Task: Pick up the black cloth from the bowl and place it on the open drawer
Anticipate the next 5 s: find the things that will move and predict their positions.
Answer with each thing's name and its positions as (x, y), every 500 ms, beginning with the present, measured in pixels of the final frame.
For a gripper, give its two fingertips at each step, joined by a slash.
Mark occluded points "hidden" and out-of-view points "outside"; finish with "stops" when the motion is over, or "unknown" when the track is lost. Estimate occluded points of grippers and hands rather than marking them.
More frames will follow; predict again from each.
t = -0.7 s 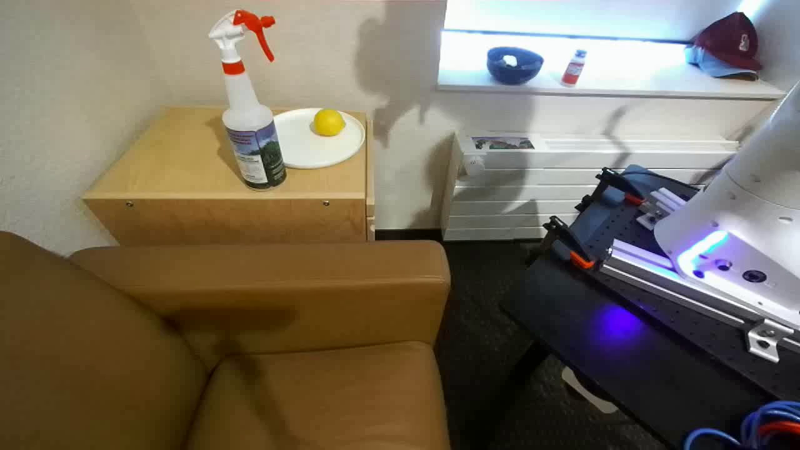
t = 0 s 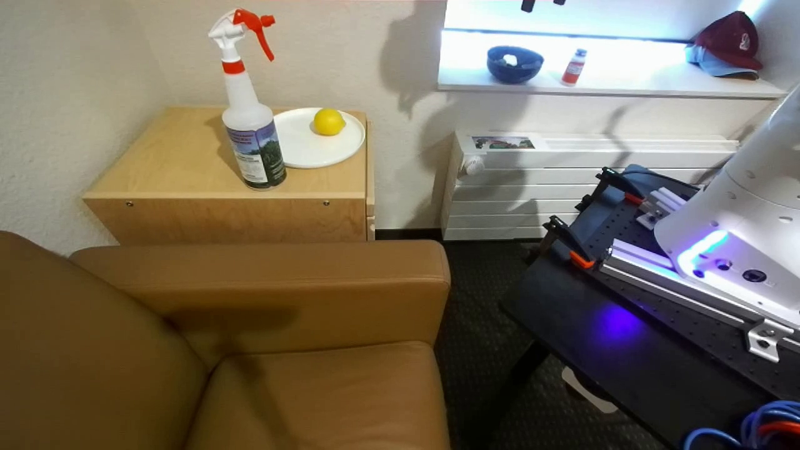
gripper: (556, 4)/(527, 12) (582, 24)/(550, 22) (573, 15)/(541, 11) (561, 19)/(531, 9) (551, 25)/(521, 16) (521, 45)/(498, 29) (518, 54)/(498, 37) (516, 71)/(497, 55) (515, 76)/(496, 61) (508, 74)/(498, 65) (505, 71)/(502, 69)

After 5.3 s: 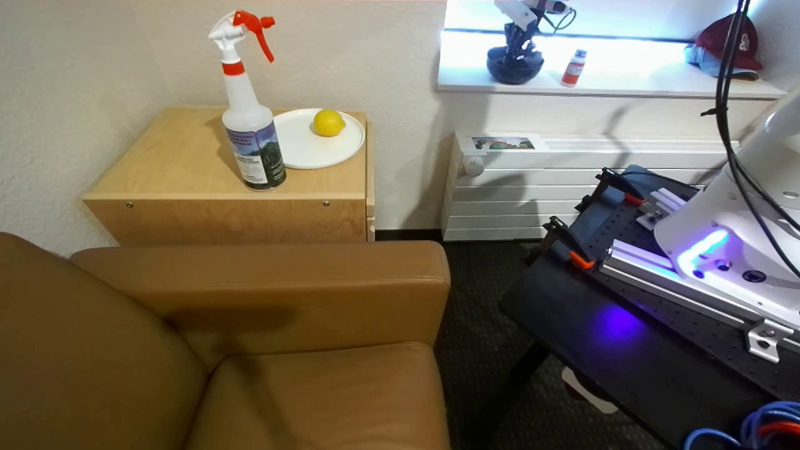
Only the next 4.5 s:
black cloth: (514, 59) (514, 45) (526, 36) (540, 43) (548, 61) (539, 80) (531, 99) (523, 122) (517, 130) (505, 127)
gripper: (510, 64)/(508, 62) (519, 27)/(517, 25) (531, 20)/(529, 19) (550, 19)/(548, 17) (547, 54)/(544, 53) (546, 56)/(543, 55) (535, 82)/(532, 81) (523, 111)/(520, 111) (519, 120)/(517, 119) (505, 113)/(503, 112)

